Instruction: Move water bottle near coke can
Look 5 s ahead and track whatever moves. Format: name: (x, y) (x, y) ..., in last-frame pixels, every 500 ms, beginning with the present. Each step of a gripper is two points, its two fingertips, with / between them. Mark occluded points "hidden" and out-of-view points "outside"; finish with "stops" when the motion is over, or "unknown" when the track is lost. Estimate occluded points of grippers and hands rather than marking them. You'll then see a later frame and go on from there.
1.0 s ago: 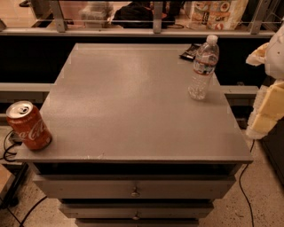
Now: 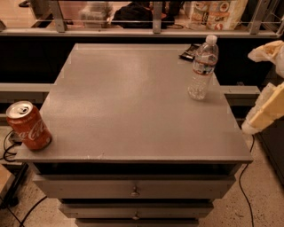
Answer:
clear plastic water bottle: (204, 69) (204, 69) (204, 69) (204, 69) (204, 69) (204, 69) (199, 68) (189, 66) (171, 58) (162, 61) (135, 68)
robot gripper: (245, 129)/(250, 56) (239, 124)/(249, 52) (233, 118)/(248, 47) (212, 107)/(239, 45) (197, 94)/(231, 46) (187, 84)/(223, 49) (184, 75)/(207, 52) (178, 66)/(189, 52) (162, 59)/(173, 43) (153, 61)/(164, 45) (127, 69)/(136, 51)

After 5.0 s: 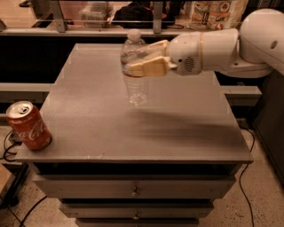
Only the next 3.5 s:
clear plastic water bottle: (135, 68) (112, 77) (95, 87) (82, 98) (68, 109) (66, 109) (64, 109) (63, 110)
robot gripper: (127, 69)/(136, 51) (103, 78)/(112, 59) (86, 89)/(94, 69) (72, 100)/(80, 80) (58, 111)/(66, 90) (56, 112)/(63, 91) (53, 114)/(61, 91) (51, 114)/(59, 91)

